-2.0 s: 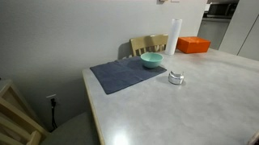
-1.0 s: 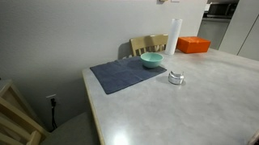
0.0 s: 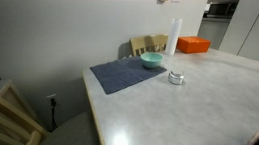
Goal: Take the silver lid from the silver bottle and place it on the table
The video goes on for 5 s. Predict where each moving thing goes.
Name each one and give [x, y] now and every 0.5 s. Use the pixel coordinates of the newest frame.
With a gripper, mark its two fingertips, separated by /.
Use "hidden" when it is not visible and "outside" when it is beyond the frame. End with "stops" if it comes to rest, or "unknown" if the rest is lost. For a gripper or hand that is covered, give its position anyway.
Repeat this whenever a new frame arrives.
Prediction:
gripper: outside outside outside [238, 57]/[248, 61] [222, 68]/[235, 73] [210, 65]/[219, 73] [193, 70]/[201, 78] [181, 67]/[189, 75] [176, 68]/[184, 75] [174, 64]/[181, 72] [174, 61]/[180, 69]

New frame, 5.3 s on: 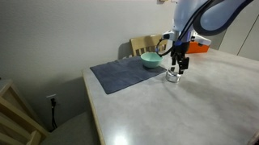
silver lid: [174, 71] [174, 71] [174, 71] [174, 71] [174, 71] [173, 72] [173, 71] [180, 66] [188, 58] [197, 64] [194, 72]
gripper: [173, 65]/[180, 73] [172, 68]/[180, 76] [174, 67]/[181, 74] [173, 68]/[181, 76] [171, 71]/[179, 78] [169, 70]/[175, 75] [169, 70]/[175, 76] [176, 64]/[181, 70] [186, 56]/[189, 62] [195, 61]/[196, 66] [194, 71]/[194, 76]

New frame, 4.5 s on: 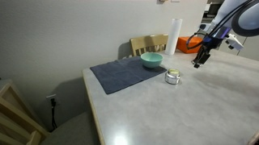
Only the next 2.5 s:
silver lid: [197, 64] [194, 72] [191, 74] stops
gripper: [195, 61]/[196, 67] [194, 71]/[194, 76] [190, 72]/[190, 76] [190, 71]/[190, 77] [189, 68]/[190, 74] [200, 58]/[198, 67]

